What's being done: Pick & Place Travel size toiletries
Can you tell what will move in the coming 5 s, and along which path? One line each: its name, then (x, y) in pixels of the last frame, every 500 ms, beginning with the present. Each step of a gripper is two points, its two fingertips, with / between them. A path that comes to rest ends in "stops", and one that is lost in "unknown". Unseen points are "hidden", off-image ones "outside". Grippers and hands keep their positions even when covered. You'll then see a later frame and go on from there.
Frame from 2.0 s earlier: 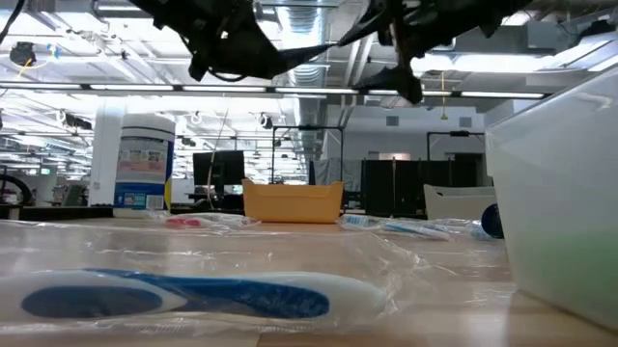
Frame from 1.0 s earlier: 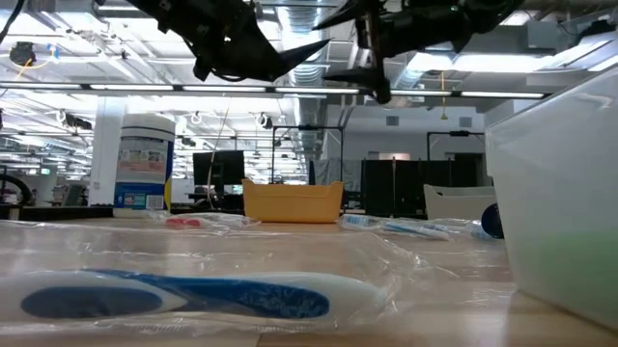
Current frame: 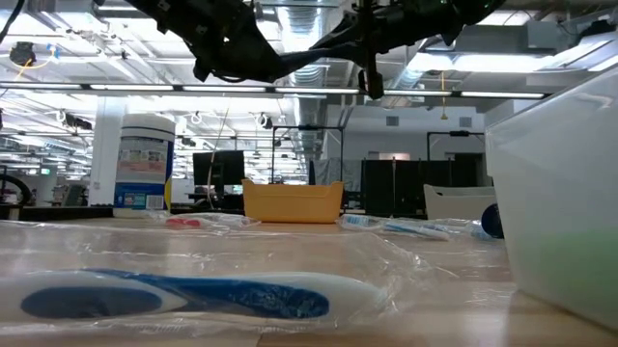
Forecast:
dark blue tube: (298, 58) (357, 102) hidden hidden hidden hidden hidden hidden hidden hidden hidden
dark blue bottle: (502, 222) (502, 222) (502, 222) (502, 222) (502, 222) (502, 222) (502, 222) (502, 222) (500, 219) (490, 190) (468, 150)
robot's left gripper: (276, 78)/(285, 69) (272, 87)/(286, 69) (268, 95)/(280, 79) stops
robot's right gripper: (311, 52)/(311, 52) (362, 84)/(362, 84) (486, 140)/(486, 140) (495, 168)/(495, 168) (474, 159)/(484, 156) (518, 102)/(493, 116) (571, 170)/(521, 176) (583, 229)/(531, 227) (575, 258)/(535, 251) (548, 231)/(541, 230) (471, 157)/(472, 159)

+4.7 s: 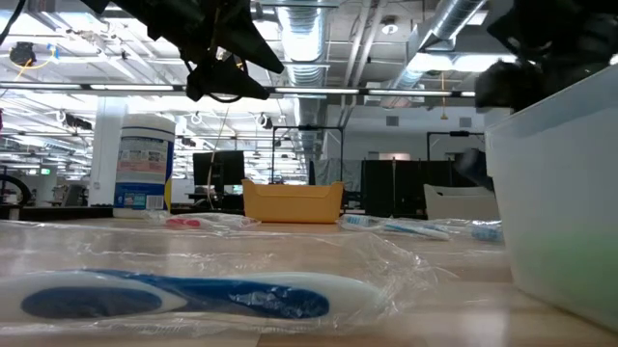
dark blue bottle: (484, 171) (457, 137) (482, 135) hidden hidden hidden hidden hidden hidden hidden hidden
wrapped blue and white toothbrush: (169, 296) (169, 296) (169, 296) (169, 296) (169, 296) (169, 296) (170, 295) (173, 292) (176, 290) (174, 265) (189, 173)
robot's left gripper: (269, 96)/(282, 71) (269, 95)/(282, 71) (270, 94)/(284, 69) (271, 93)/(284, 67) (267, 110)/(275, 87) (210, 111)/(195, 77) (131, 48)/outside (88, 191)/outside (47, 315)/outside (24, 321)/(9, 324) (207, 133)/(206, 132)
robot's right gripper: (526, 199)/(521, 200) (465, 149)/(467, 150) (509, 193)/(512, 192) (504, 199)/(515, 191) (448, 95)/(461, 104) (457, 22)/(458, 47) (453, 15)/(452, 45) (444, 24)/(442, 54) (443, 28)/(441, 57) (445, 29)/(442, 58) (442, 26)/(438, 54)

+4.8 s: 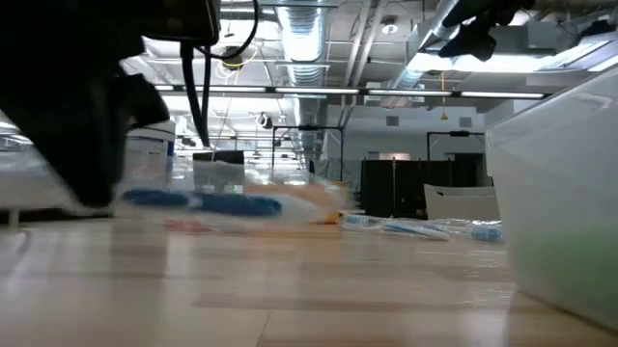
wrapped blue and white toothbrush: (159, 199) (234, 134) (279, 119) (280, 166) hidden hidden hidden hidden hidden hidden hidden
wrapped blue-bristled toothbrush: (462, 229) (462, 229) (462, 229) (462, 229) (462, 229) (463, 229) (432, 207) (379, 171) (325, 135) hidden hidden
robot's left gripper: (110, 210)/(107, 209) (269, 88)/(270, 87) (276, 121)/(276, 121) (273, 168)/(274, 169) (272, 157)/(278, 160) (258, 68)/(268, 60) (252, 55)/(262, 44) (248, 52)/(258, 41) (236, 44)/(246, 31) stops
robot's right gripper: (444, 28)/(440, 56) (433, 18)/(428, 46) (417, 18)/(415, 46) (380, 68)/(389, 92) (417, 156)/(437, 164) (438, 212)/(449, 212) (451, 238)/(453, 236) (421, 193)/(421, 193) (322, 132)/(323, 132) (292, 153)/(292, 152) (296, 170)/(297, 168)

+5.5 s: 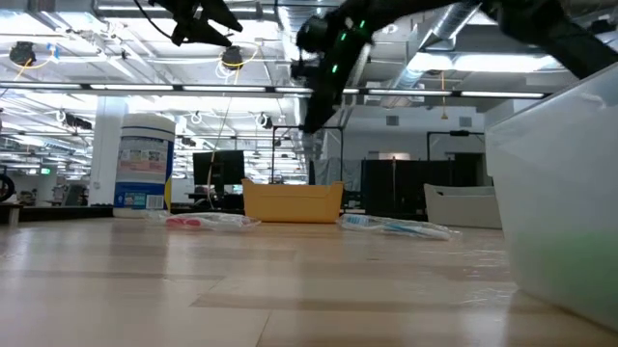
wrapped red and white toothbrush: (205, 221) (205, 221) (205, 221) (208, 211) (237, 169) (281, 129) (292, 161) hidden hidden hidden hidden
robot's left gripper: (232, 44)/(242, 31) (208, 127)/(200, 118) (212, 202)/(196, 200) (198, 232)/(190, 233) (242, 159)/(242, 159) (289, 132)/(289, 132) (295, 171)/(296, 171) (295, 167)/(297, 171) (271, 69)/(282, 67) outside outside
robot's right gripper: (305, 137)/(309, 136) (344, 50)/(345, 61) (354, 2)/(353, 18) (366, 3)/(365, 20) outside outside outside outside (373, 74)/(382, 84) (374, 158)/(384, 163) (385, 226)/(394, 224)

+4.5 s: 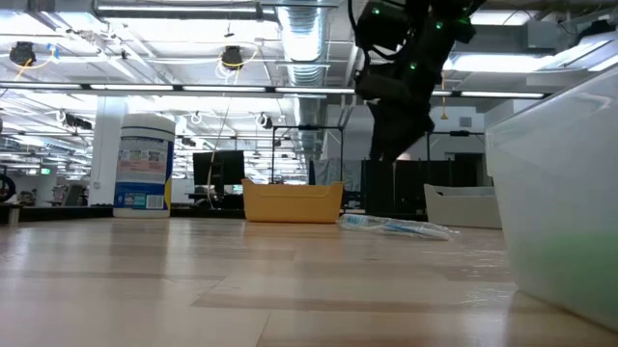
wrapped light blue toothbrush: (395, 227) (395, 227) (396, 213) (356, 153) (314, 142) (298, 176) hidden hidden hidden hidden hidden
robot's left gripper: outside outside outside outside outside outside outside outside outside (178, 16)/(178, 16) (182, 35)/(182, 35)
robot's right gripper: (374, 158)/(384, 163) (385, 226)/(394, 224) (394, 235)/(397, 235) (354, 143)/(355, 144) (301, 138)/(301, 138) (295, 168)/(295, 167) (294, 125)/(299, 122) outside (440, 5)/(440, 5) (477, 50)/(477, 50) (490, 47)/(490, 47)

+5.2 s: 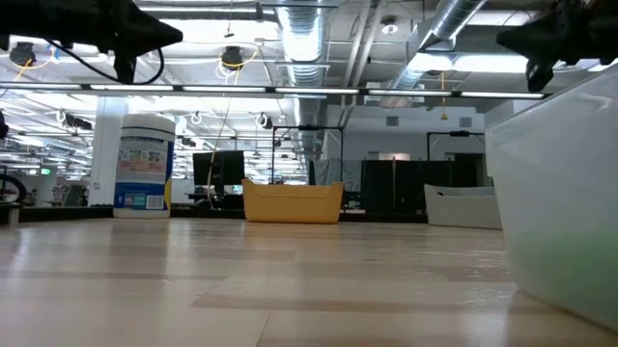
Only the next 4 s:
robot's left gripper: (183, 36)/(183, 36) (149, 4)/(149, 4) (163, 55)/(163, 55) (163, 78)/(163, 78) stops
robot's right gripper: (493, 42)/(493, 42) (489, 57)/(489, 57) (476, 80)/(476, 80) (477, 88)/(477, 88) stops

